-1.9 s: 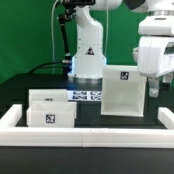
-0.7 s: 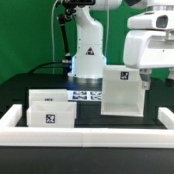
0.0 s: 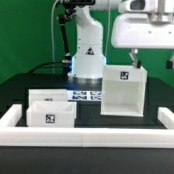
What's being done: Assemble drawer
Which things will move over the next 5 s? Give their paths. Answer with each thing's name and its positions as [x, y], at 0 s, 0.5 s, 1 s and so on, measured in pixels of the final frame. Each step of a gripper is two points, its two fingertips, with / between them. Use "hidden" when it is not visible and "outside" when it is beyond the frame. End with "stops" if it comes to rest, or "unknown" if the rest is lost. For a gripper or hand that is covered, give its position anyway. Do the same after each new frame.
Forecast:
white drawer housing: [124, 91] [124, 91] [124, 91] [124, 91] [124, 91] [123, 91] [123, 91] [124, 94] [125, 99] [126, 102] [129, 104]
gripper: [141, 70]/[168, 71] [138, 63]/[165, 63] [134, 61]/[160, 61] [131, 69]/[155, 68] [134, 75]/[155, 74] [143, 75]/[146, 75] [144, 75]/[145, 75] [147, 78]/[148, 78] [148, 82]/[150, 82] [147, 83]/[149, 83] [154, 86]/[155, 86]

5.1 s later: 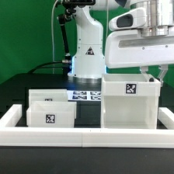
white drawer housing: [130, 104] [130, 104] [135, 103] [140, 103] [144, 104] [149, 105] [151, 105] stops
gripper: [154, 86]/[155, 86] [157, 87]/[159, 87] [156, 86]/[158, 86] [158, 86]/[159, 86] [155, 88]/[156, 88] [159, 90]/[160, 90] [162, 93]/[163, 93] [157, 91]/[168, 96] [151, 83]/[171, 86] [143, 75]/[169, 76] [131, 74]/[165, 71]

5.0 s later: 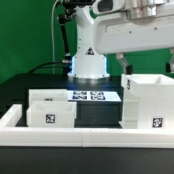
gripper: [131, 74]/[165, 71] [124, 76]/[158, 71] [73, 81]/[107, 78] [69, 84]/[102, 80] [56, 94]/[87, 92] [55, 98]/[85, 98] [53, 103]/[81, 103] [53, 110]/[80, 110] [56, 116]/[83, 117] [65, 117]/[77, 117] [70, 117]/[72, 117]

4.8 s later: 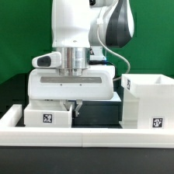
white drawer with knob: [49, 115] [51, 114] [53, 114] [57, 114] [63, 114] [70, 115] [80, 116] [84, 116] [88, 116] [92, 117] [97, 118]
gripper: [70, 117]/[72, 117] [70, 117]/[72, 117] [72, 114]/[74, 114] [72, 114]/[74, 114] [71, 113]/[72, 113] [70, 113]/[70, 113] [78, 114]/[78, 113] [78, 114]/[78, 113] [76, 114]/[76, 114] [75, 115]/[75, 115] [88, 116]/[87, 115]

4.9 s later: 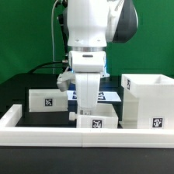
white drawer with knob: [96, 118] [102, 118] [108, 119] [110, 119] [113, 120] [115, 120] [117, 120] [120, 120] [123, 120] stops
gripper: [84, 116]/[84, 115] [90, 116]/[90, 116] [96, 116]/[96, 115] [99, 116]/[99, 115] [101, 117]/[101, 117] [101, 118]/[101, 118] [103, 118]/[103, 118] [110, 118]/[110, 118] [111, 120]/[109, 117] [111, 119]/[107, 111] [110, 106]/[107, 99]

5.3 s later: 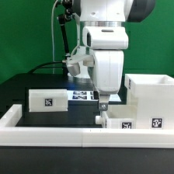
white drawer with knob: [123, 120] [123, 120] [123, 120] [123, 120] [123, 120] [125, 120] [134, 120] [143, 120] [146, 120] stops
gripper: [103, 107]/[98, 98] [95, 114]/[90, 104] [87, 125]/[82, 113] [93, 124]/[88, 113] [98, 122]/[94, 113] [98, 124]/[94, 115] [112, 124]/[107, 115] [125, 124]/[118, 115] [121, 125]/[116, 115] [91, 123]/[90, 113] [66, 105]/[70, 99]

